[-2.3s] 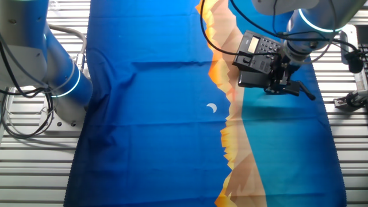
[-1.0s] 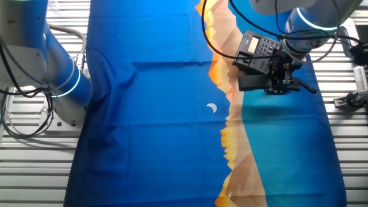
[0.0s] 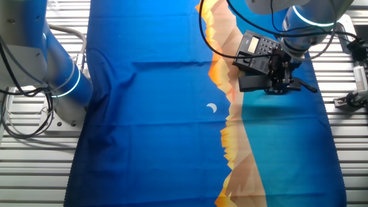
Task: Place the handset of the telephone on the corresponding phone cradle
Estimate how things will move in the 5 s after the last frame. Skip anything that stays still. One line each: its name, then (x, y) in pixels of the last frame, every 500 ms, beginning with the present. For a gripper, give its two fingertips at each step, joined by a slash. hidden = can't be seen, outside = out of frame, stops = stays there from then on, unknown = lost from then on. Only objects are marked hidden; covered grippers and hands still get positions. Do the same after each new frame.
black telephone handset: (270, 83) (270, 83) (271, 82) (272, 81) (272, 79) (274, 74) (275, 72) (275, 68) (275, 65) (276, 62) (275, 61)
gripper: (270, 78)/(272, 90) (270, 78)/(271, 90) (273, 77)/(272, 89) (274, 76)/(272, 88) (275, 74)/(273, 86) (276, 70)/(274, 82) (277, 67)/(275, 78) (278, 63)/(276, 75) (278, 61)/(276, 72) (278, 58)/(276, 69) (277, 57)/(275, 68)

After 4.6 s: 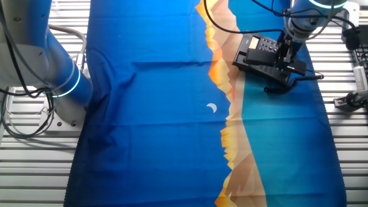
black telephone handset: (276, 62) (275, 61) (272, 62) (270, 62) stops
gripper: (278, 57)/(276, 68) (277, 57)/(275, 68) (275, 58)/(273, 69) (273, 58)/(271, 69) stops

